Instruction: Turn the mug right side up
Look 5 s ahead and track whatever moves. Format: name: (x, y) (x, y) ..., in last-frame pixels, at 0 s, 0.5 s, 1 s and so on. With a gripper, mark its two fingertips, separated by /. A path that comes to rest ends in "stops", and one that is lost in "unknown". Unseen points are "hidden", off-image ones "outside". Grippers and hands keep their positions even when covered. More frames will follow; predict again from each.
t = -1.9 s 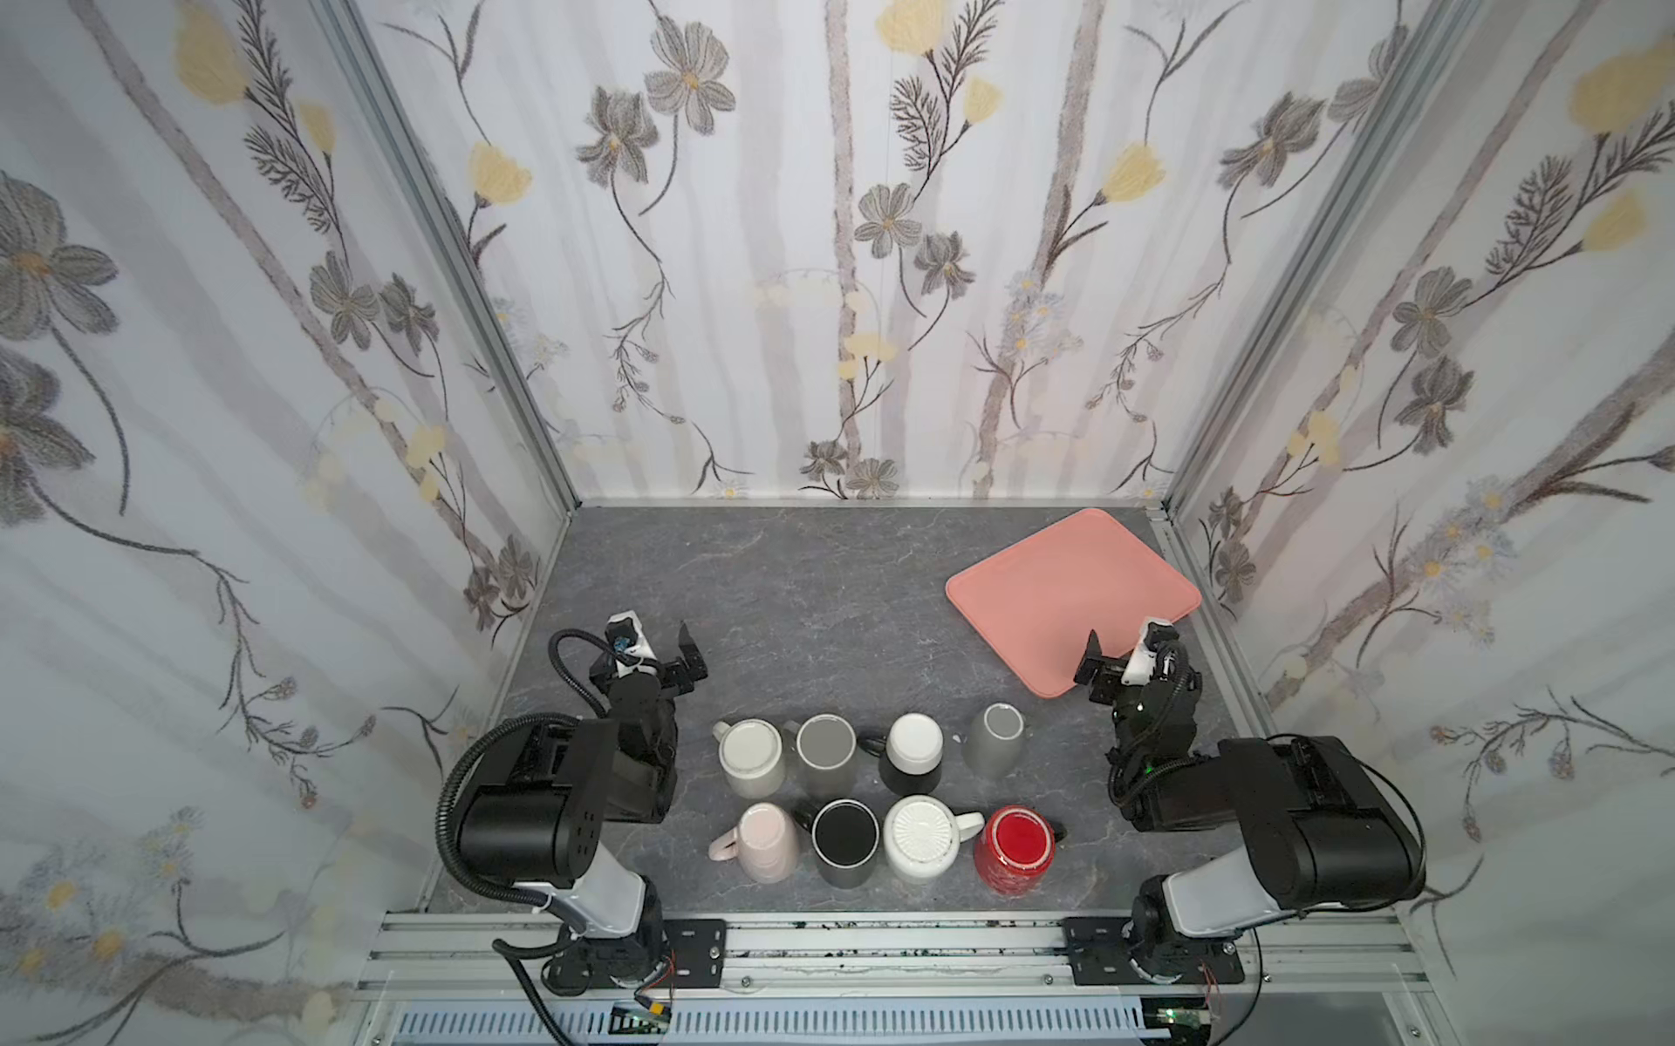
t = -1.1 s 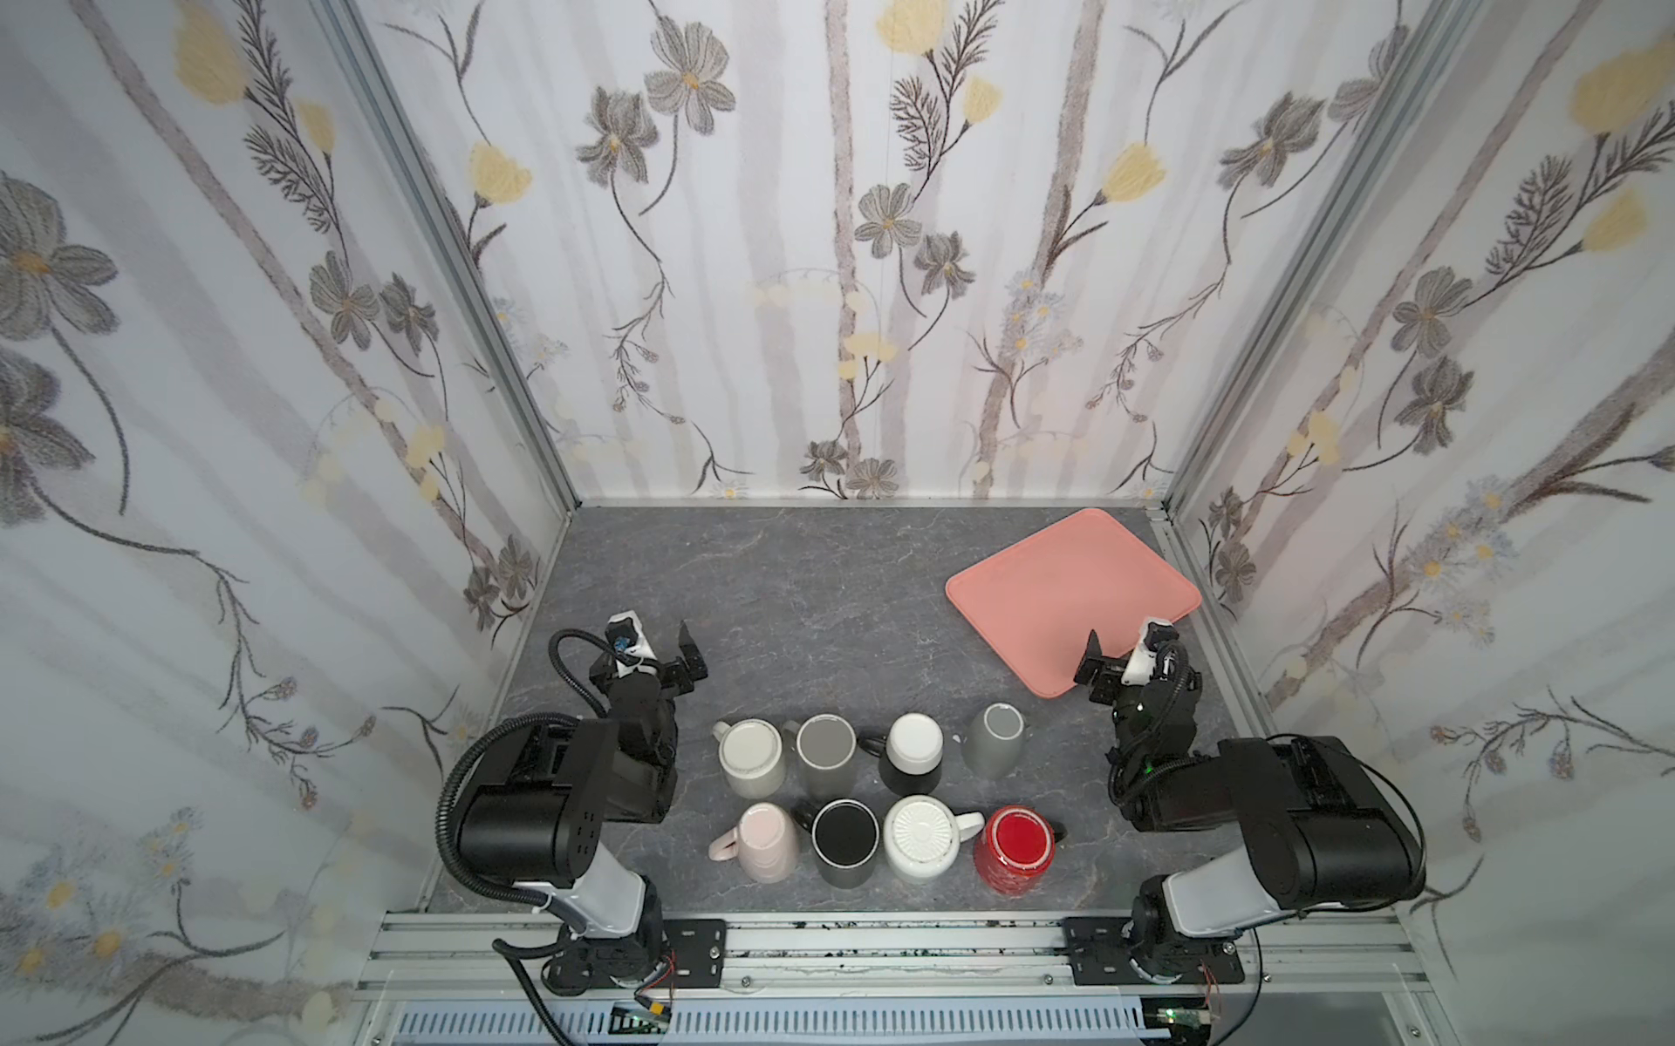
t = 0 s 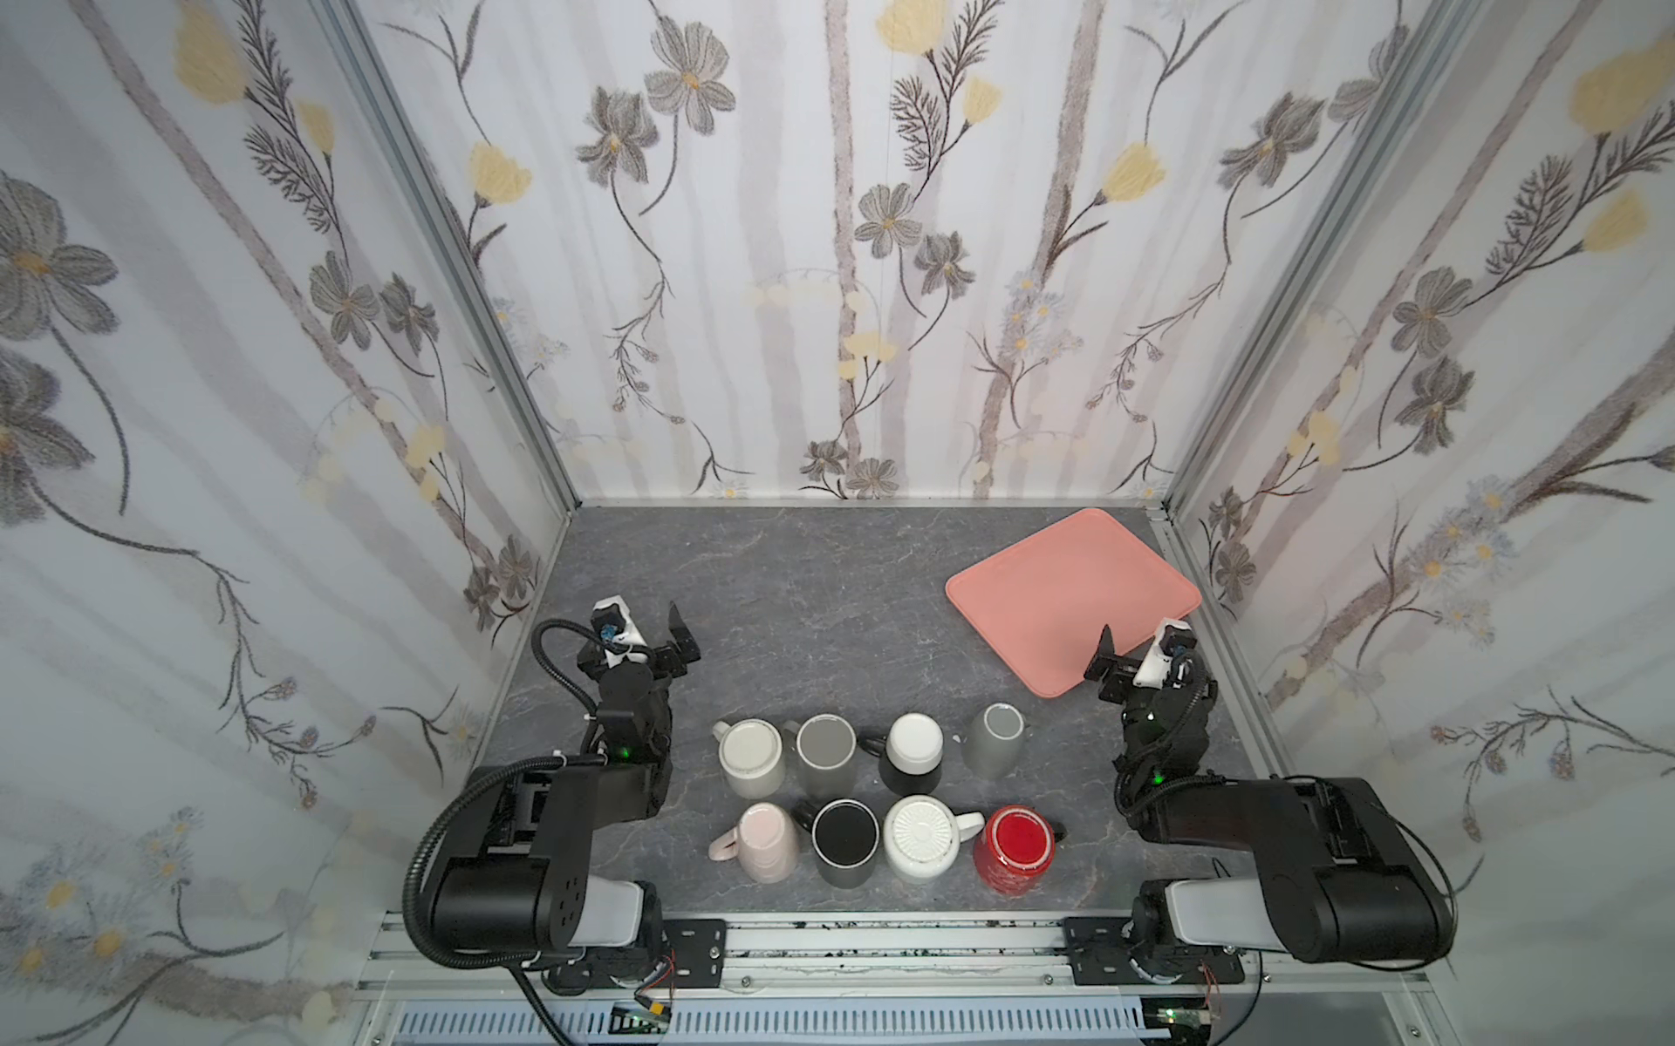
pink tray: (1073, 601) (1073, 601) (1073, 601) (1073, 601) (1073, 601) (1061, 603) (1002, 612) (966, 617) (966, 617) (966, 617) (934, 617)
robot's left gripper: (603, 623)/(668, 606) (551, 612)/(606, 569) (570, 636)/(604, 589) (610, 623)/(636, 583) (695, 607)/(725, 579) (717, 621)/(750, 594) (716, 623)/(750, 597) (716, 622)/(752, 595) (724, 624)/(760, 599) stops
robot's right gripper: (1105, 629)/(1171, 644) (1152, 589)/(1209, 632) (1119, 622)/(1163, 663) (1061, 590)/(1109, 616) (982, 629)/(1021, 635) (956, 633)/(980, 636) (850, 615)/(869, 619) (893, 557)/(921, 568) (1035, 574)/(1070, 588) (1073, 605)/(1100, 617) (1045, 619)/(1056, 623)

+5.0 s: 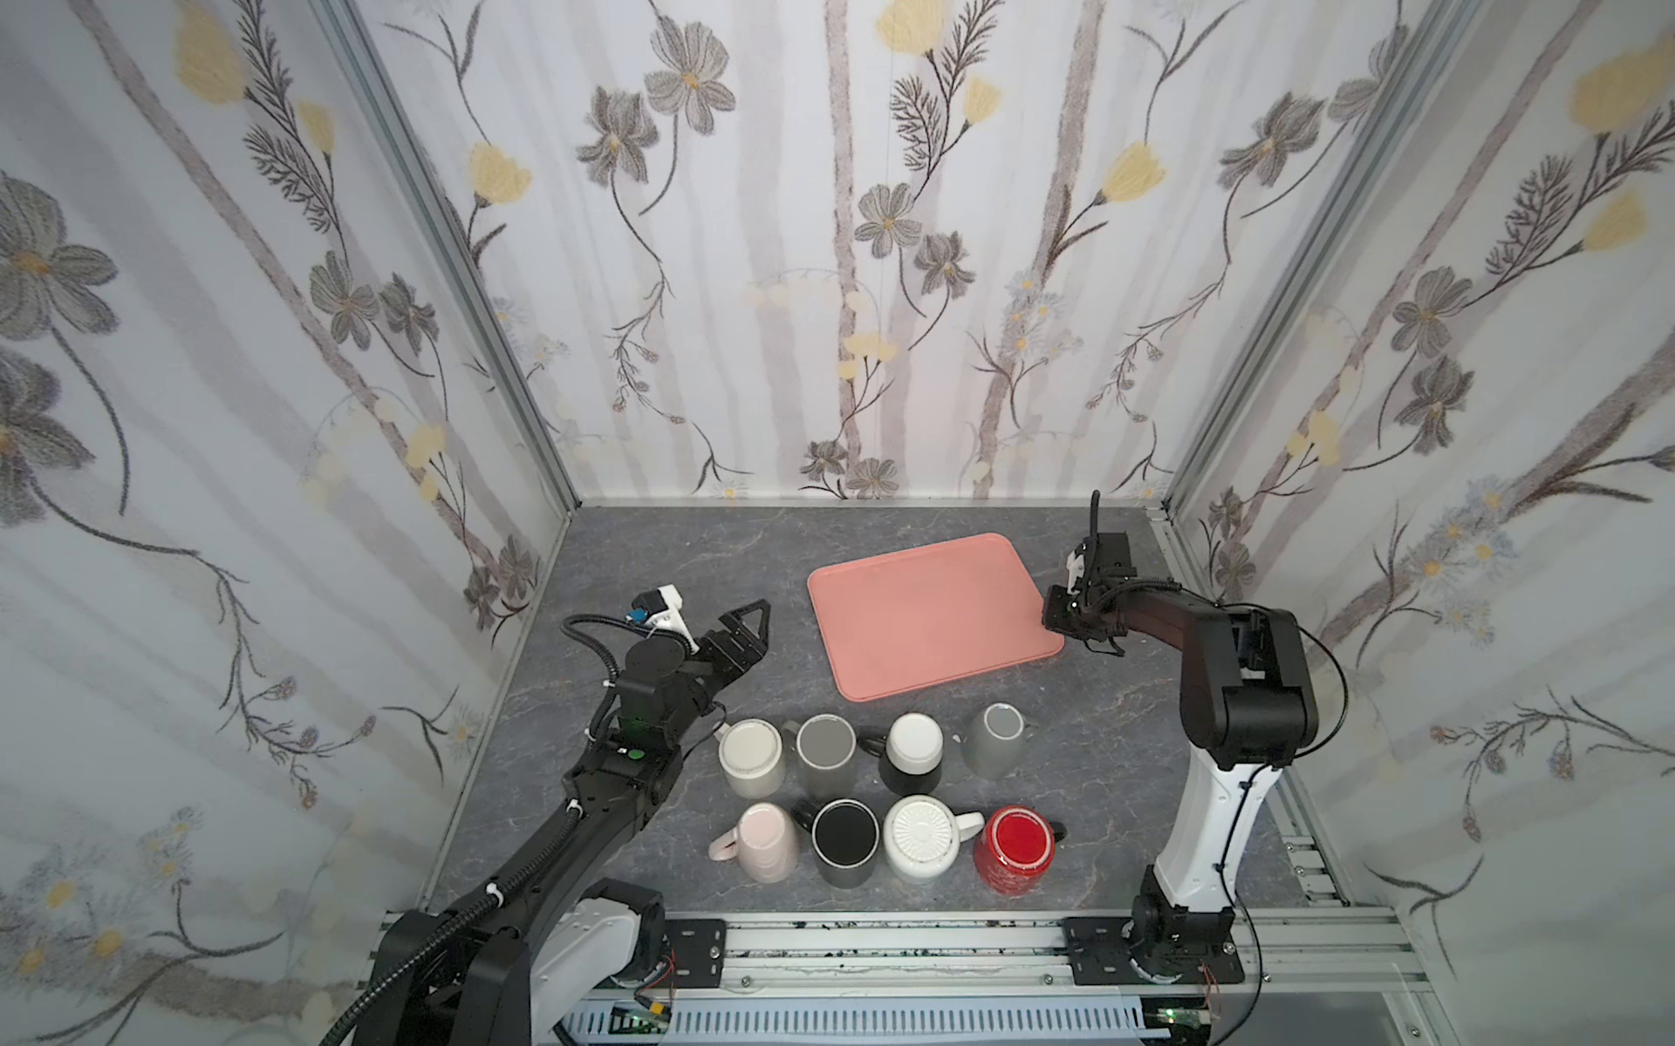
pink tray: (934, 617) (906, 588) (895, 620) stops
robot's right gripper: (1045, 619)/(1056, 623) (1017, 632)/(1017, 632) (1012, 651)/(1012, 651) (1004, 643)/(1004, 643) (996, 634)/(1022, 637) (1005, 624)/(1041, 627) (1028, 700)/(1050, 701) (1027, 748)/(1039, 748) (991, 754)/(1002, 753) (971, 692)/(1003, 690) (1043, 684)/(1067, 690)

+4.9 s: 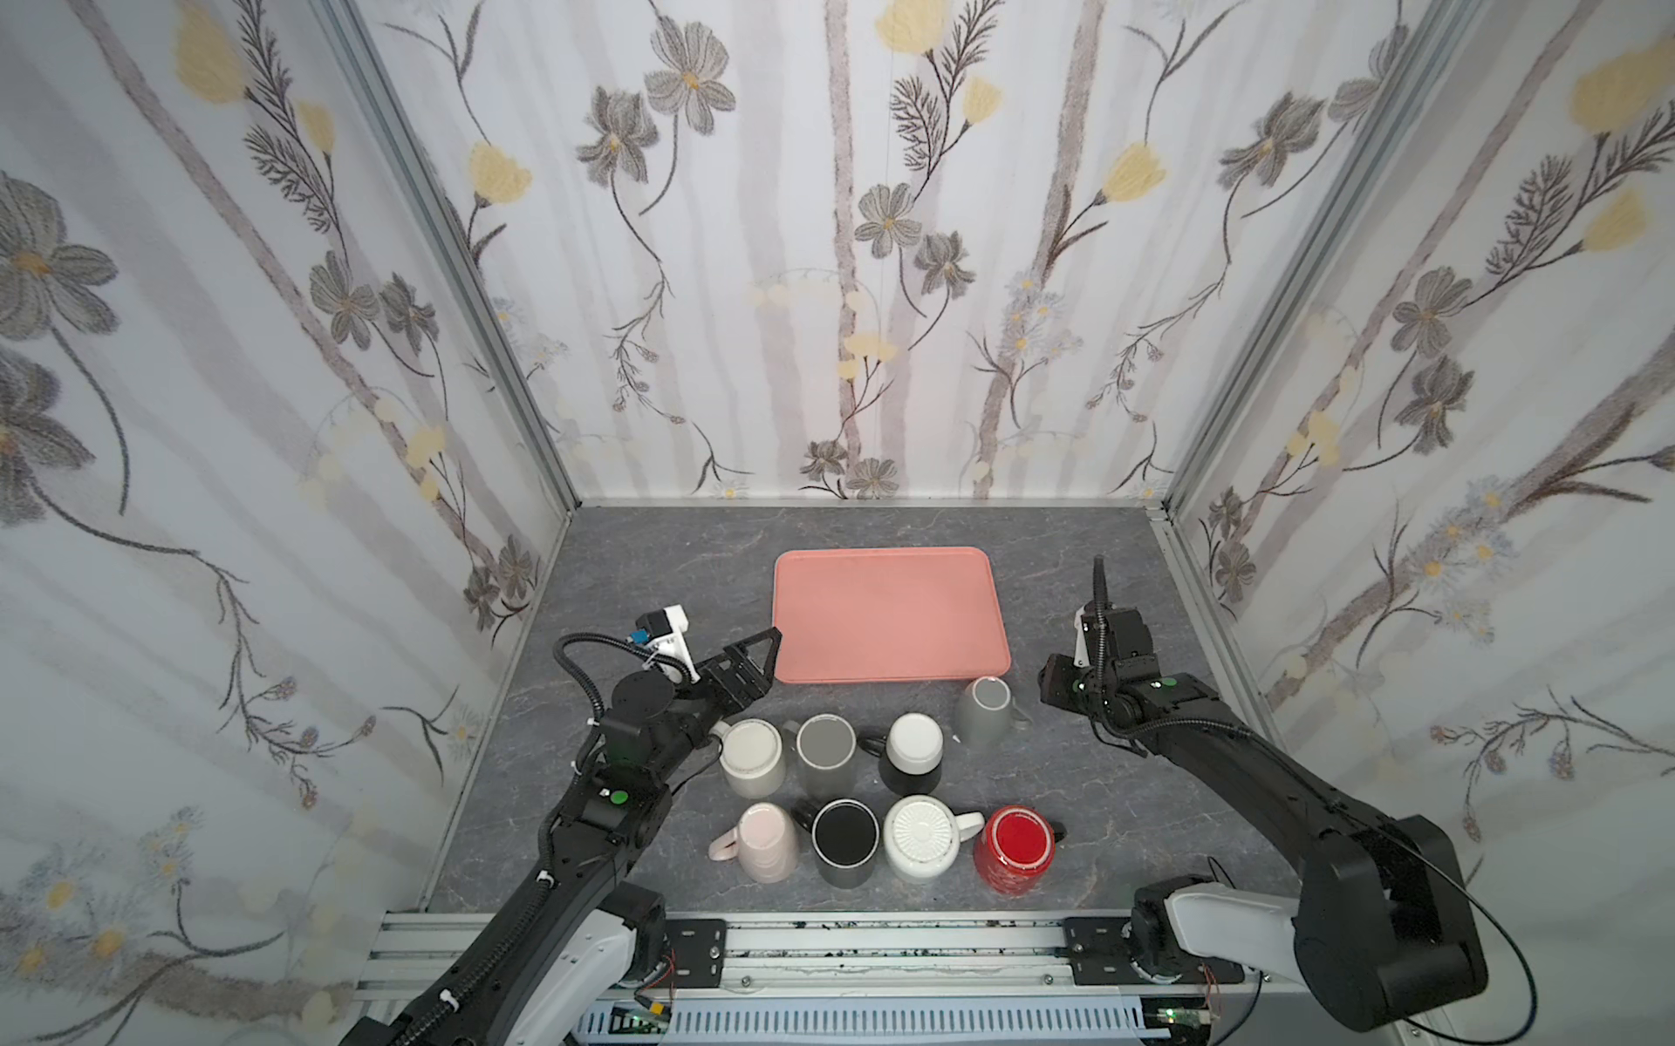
light grey mug: (981, 714) (976, 714) (971, 717) (968, 715) (966, 714) (963, 710) (960, 705) (957, 686) (953, 640) (906, 575) (823, 560)
robot's left gripper: (739, 650)/(777, 633) (738, 649)/(776, 633) (737, 649)/(776, 633) (738, 651)/(777, 634) (736, 650)/(776, 634) (736, 649)/(776, 633) (737, 651)/(776, 634) (738, 652)/(777, 635) (737, 641)/(774, 624) (759, 625)/(791, 620) (784, 613)/(797, 618)
robot's right gripper: (1040, 678)/(1067, 685) (1024, 706)/(1046, 709) (1015, 700)/(1046, 701) (981, 735)/(1016, 726) (984, 737)/(999, 733) (985, 735)/(1001, 730) (978, 731)/(993, 725) (983, 727)/(990, 724) (993, 710)/(998, 708) (925, 610)/(931, 608) (828, 594)/(831, 593)

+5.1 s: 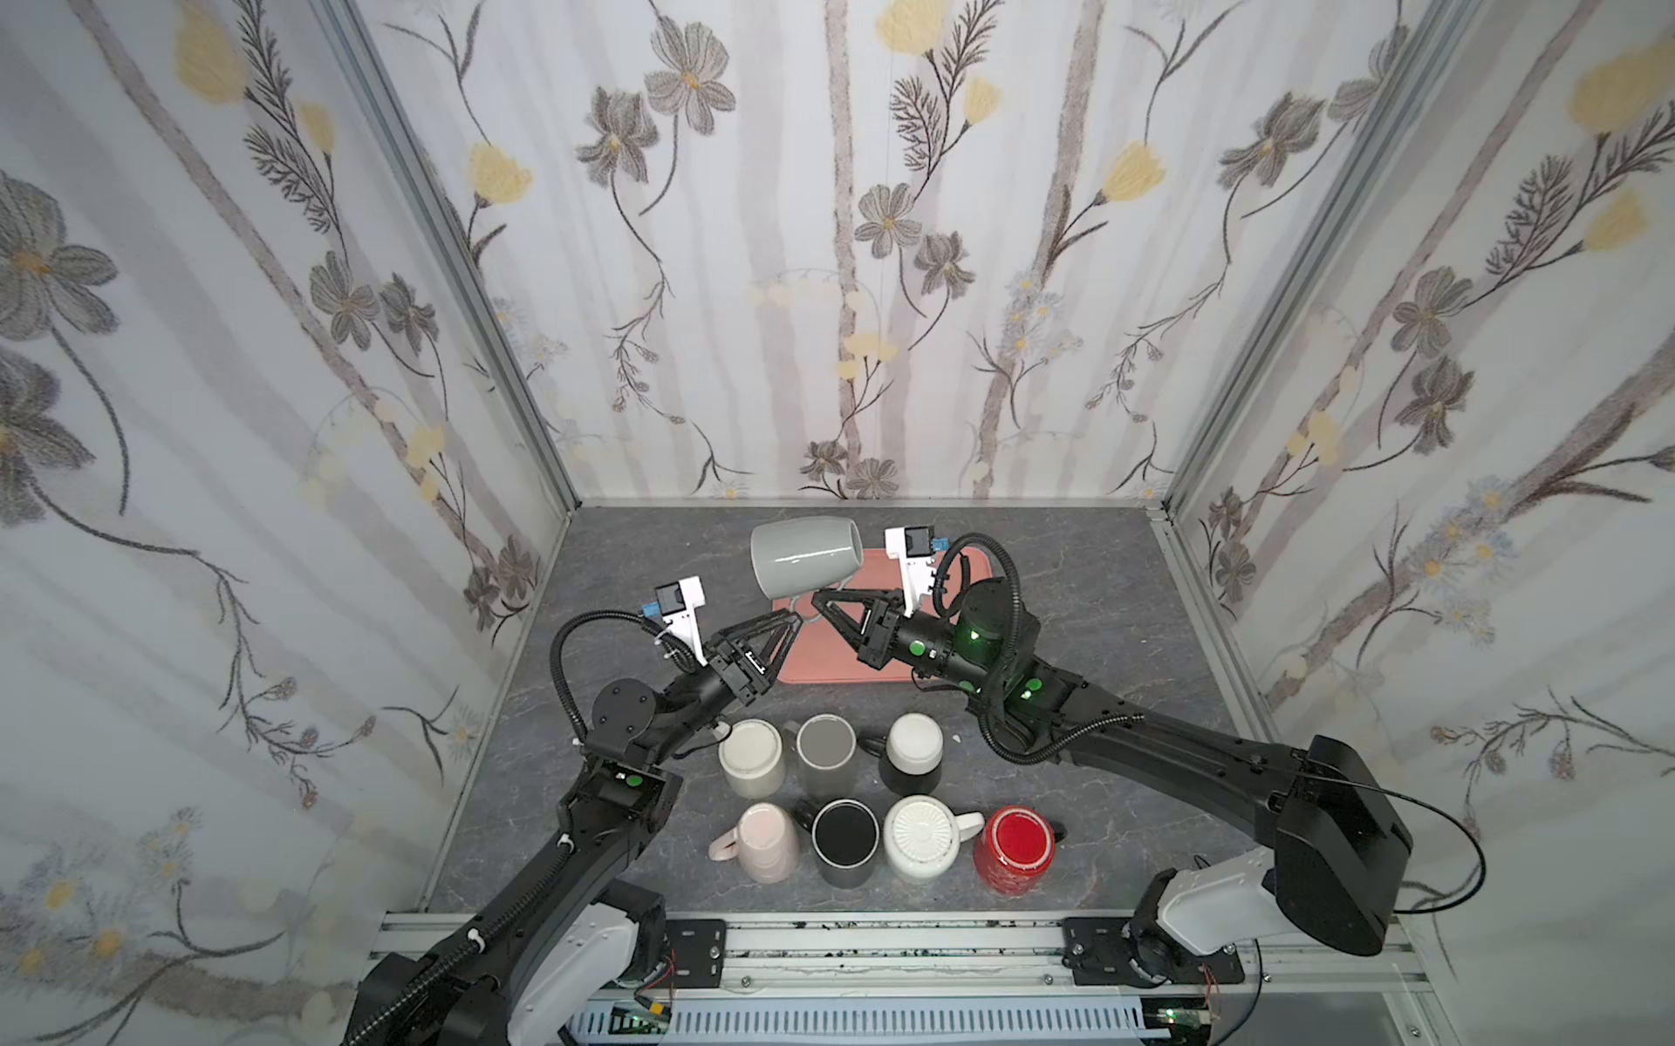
robot's left gripper: (785, 611)/(796, 617) (788, 609)/(790, 611) (792, 603)/(794, 604) (806, 561)/(810, 561) (799, 575)/(802, 575) (800, 578)/(803, 578) (787, 574)/(800, 575) (781, 536)/(823, 532) (766, 570)/(824, 563) (748, 620)/(801, 613) (751, 624)/(803, 616)
robot's right gripper: (817, 596)/(820, 595) (801, 599)/(804, 598) (804, 602)/(806, 601) (908, 618)/(925, 618) (959, 648)/(980, 649) (975, 651)/(998, 654) (975, 653)/(998, 655) (967, 665)/(994, 666) (957, 689)/(985, 687) (915, 751)/(968, 727) (902, 763)/(959, 731)

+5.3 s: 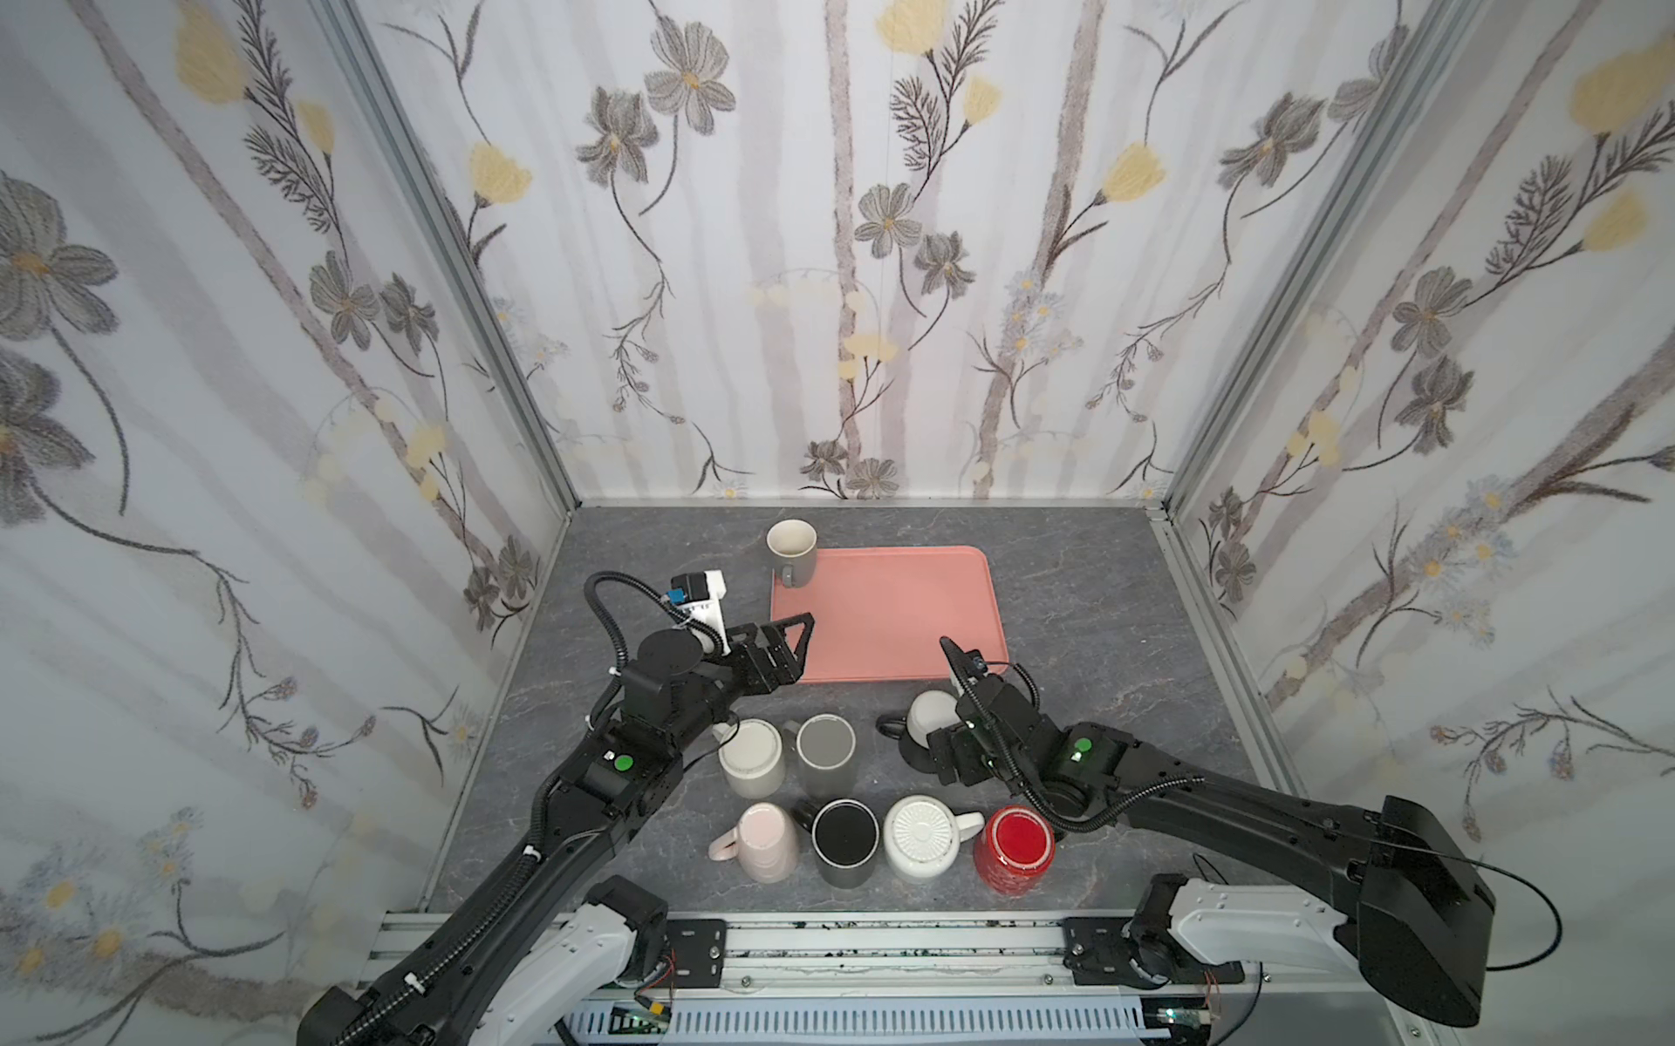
black and white mug: (926, 732) (937, 714) (938, 714) (940, 714) (962, 716) (970, 717) (970, 715) (966, 710) (952, 679) (925, 625) (916, 613)
robot's left gripper: (758, 625)/(810, 619) (833, 646)/(883, 657) (893, 694)/(931, 718) (890, 706)/(929, 732) (929, 729)/(959, 751) (927, 730)/(951, 750) (931, 724)/(946, 739) (938, 722)/(945, 728) (937, 715)/(941, 719) (897, 623)/(903, 626) (884, 607)/(889, 609)
robot's right gripper: (932, 741)/(991, 719) (971, 722)/(1032, 713) (985, 697)/(1045, 694) (999, 680)/(1059, 681) (1004, 679)/(1064, 680) (1005, 681)/(1065, 682) (1002, 683)/(1063, 684) (1002, 683)/(1062, 684) (1004, 683)/(1061, 685) (985, 675)/(1022, 669) (948, 659)/(971, 649)

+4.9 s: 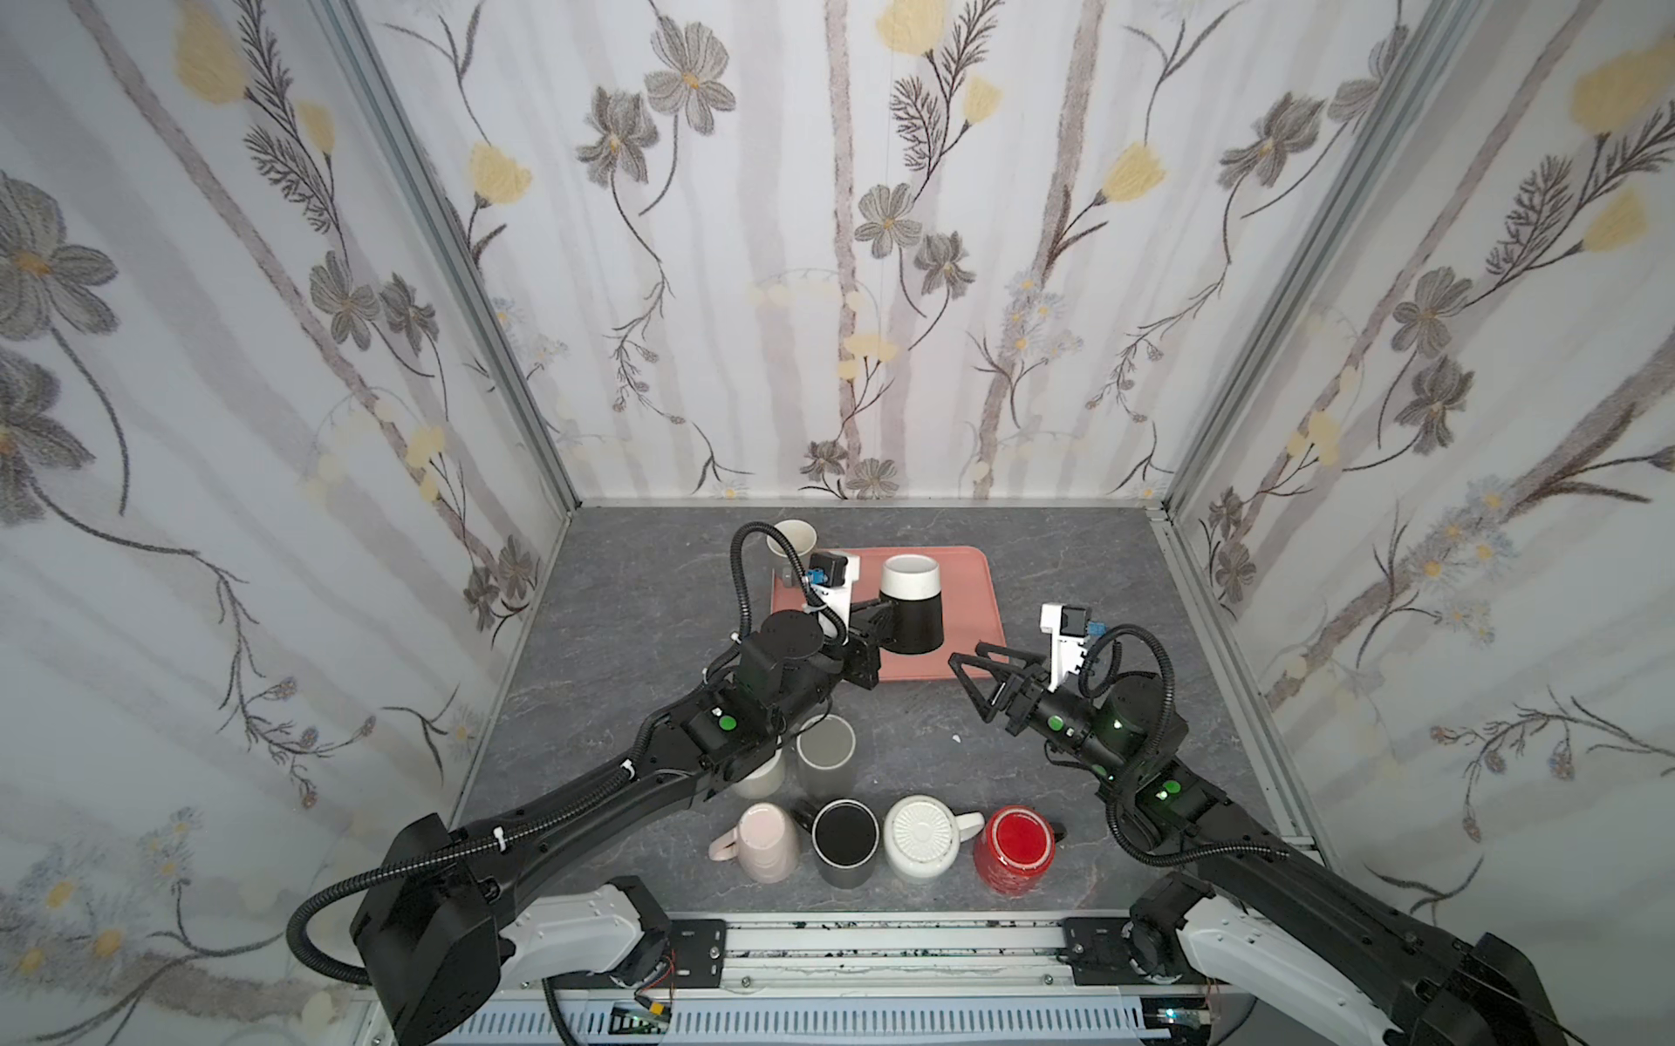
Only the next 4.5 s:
black and white mug: (908, 604) (947, 648) (981, 685) (977, 686) (978, 695) (971, 709) (971, 714) (971, 714) (975, 717) (982, 723)
robot's left gripper: (883, 604)/(888, 606) (930, 659)/(935, 661) (961, 680)/(966, 682) (959, 684)/(964, 687) (960, 696)/(965, 699) (952, 687)/(980, 706) (933, 682)/(971, 705) (916, 712)/(952, 737) (930, 707)/(963, 731) (947, 728)/(976, 753)
robot's right gripper: (952, 659)/(976, 650) (963, 658)/(1000, 660) (986, 689)/(1031, 699) (1001, 649)/(1047, 663) (988, 652)/(1024, 662) (988, 688)/(1015, 693) (994, 676)/(1030, 682) (1002, 673)/(1038, 679) stops

